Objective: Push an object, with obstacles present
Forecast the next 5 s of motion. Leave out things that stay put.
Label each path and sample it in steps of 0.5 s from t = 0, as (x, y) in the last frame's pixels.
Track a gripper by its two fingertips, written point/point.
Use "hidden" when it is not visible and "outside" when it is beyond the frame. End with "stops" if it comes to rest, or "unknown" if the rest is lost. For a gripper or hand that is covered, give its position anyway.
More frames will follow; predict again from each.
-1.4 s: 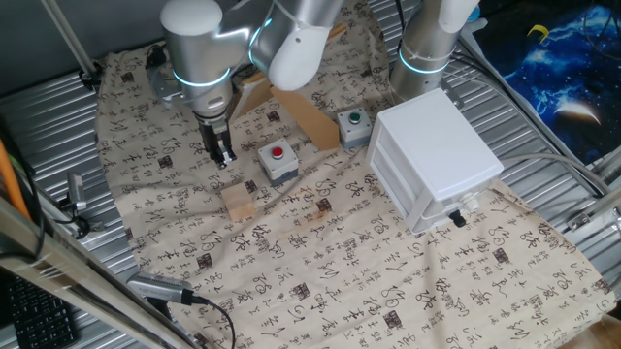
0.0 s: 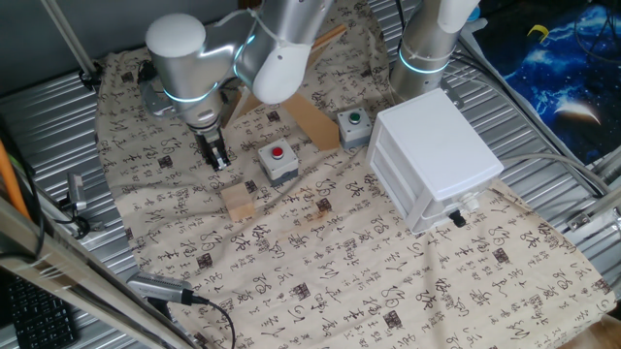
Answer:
gripper: (219, 168)/(219, 168) (218, 169)/(218, 169) (219, 168)/(219, 168) (219, 169)/(219, 169) (219, 168)/(219, 168) (215, 173)/(215, 173) (215, 180)/(215, 180) (218, 187)/(218, 187) (218, 195)/(218, 195) (219, 200)/(219, 200) (221, 203)/(221, 203)

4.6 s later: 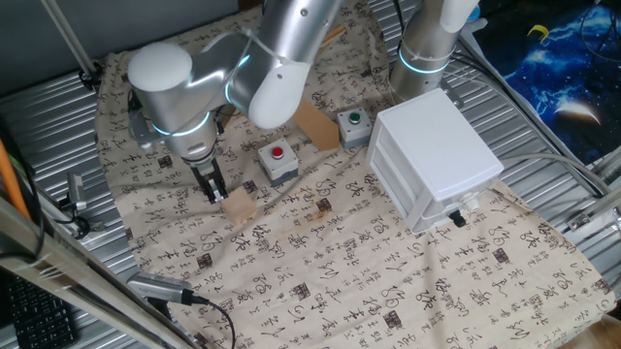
small wooden block: (239, 206) (240, 208) (247, 213) (258, 219) stops
brown wooden stand: (282, 90) (280, 93) (278, 98) (277, 104) (277, 106) (277, 106) (276, 107) (275, 112) stops
gripper: (219, 200)/(219, 200) (221, 203)/(221, 203) (226, 209)/(226, 209) (233, 219)/(233, 219) (230, 216)/(230, 216) (218, 211)/(218, 211) (221, 217)/(221, 217) (232, 230)/(232, 230) (238, 231)/(238, 231) (220, 213)/(220, 213) (214, 191)/(214, 191)

